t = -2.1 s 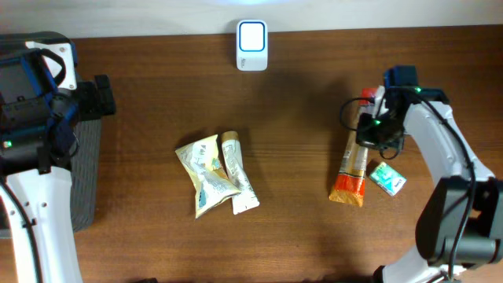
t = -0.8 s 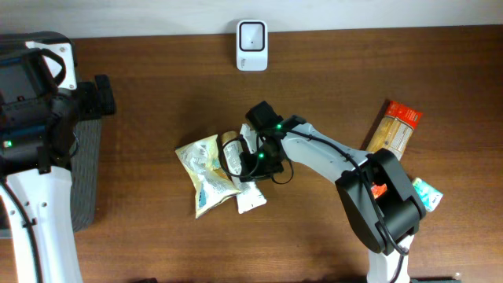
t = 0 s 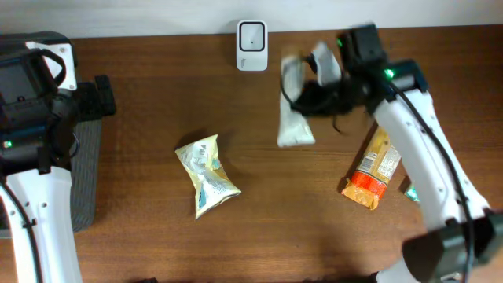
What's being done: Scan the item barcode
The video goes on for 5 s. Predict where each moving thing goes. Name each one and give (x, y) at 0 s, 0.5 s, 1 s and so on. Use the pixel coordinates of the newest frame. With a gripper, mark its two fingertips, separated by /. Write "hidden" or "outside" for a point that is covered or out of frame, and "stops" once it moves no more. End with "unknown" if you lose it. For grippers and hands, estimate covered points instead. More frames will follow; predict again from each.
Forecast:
white tube with gold cap: (294, 101) (277, 20) (270, 38) (323, 101) (354, 139) stops
pale yellow snack bag: (207, 175) (207, 175) (207, 175) (207, 175) (209, 174) (213, 172) (238, 165) (260, 160) (262, 151) (264, 150) (258, 148)
robot's right gripper: (292, 105)/(292, 105) (281, 25)/(281, 25) (273, 45)/(273, 45) (326, 102)/(326, 102) (332, 131)/(353, 134) (202, 185)/(226, 176) (252, 183)/(257, 181) (229, 172)/(237, 168) (265, 175)/(282, 169) (276, 138)/(298, 137) (262, 146)/(262, 146)

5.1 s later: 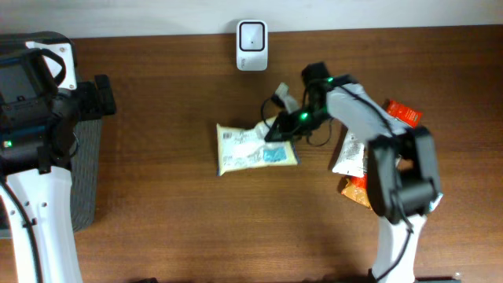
pale yellow snack bag: (256, 147) (307, 94) (286, 48) (278, 31) (278, 33) (275, 32) (291, 60) (309, 111) (322, 153) stops
robot's right gripper: (265, 138)/(265, 138) (325, 94)/(325, 94) (301, 87)/(301, 87) (275, 26)/(275, 26) (271, 30)/(271, 30) (268, 28)/(268, 28) (319, 50)/(319, 50) (344, 129)/(358, 134) (341, 111)/(373, 119) (351, 145)/(389, 147) (354, 120)/(400, 114)

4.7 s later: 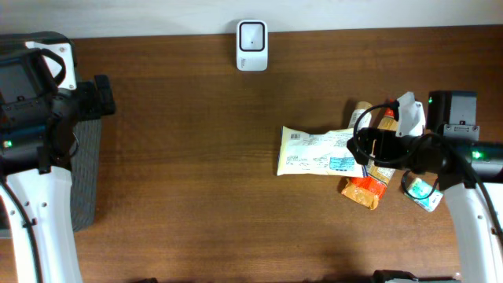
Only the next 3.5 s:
robot's left gripper: (49, 89)/(103, 83) (49, 89)/(102, 83) (50, 89)/(103, 83) (50, 89)/(103, 83) (83, 96)/(129, 93) (124, 174)/(167, 177) (123, 177)/(168, 181) (123, 177)/(168, 181)
robot's right gripper: (348, 142)/(386, 146) (353, 155)/(397, 149) (344, 173)/(383, 168) stops

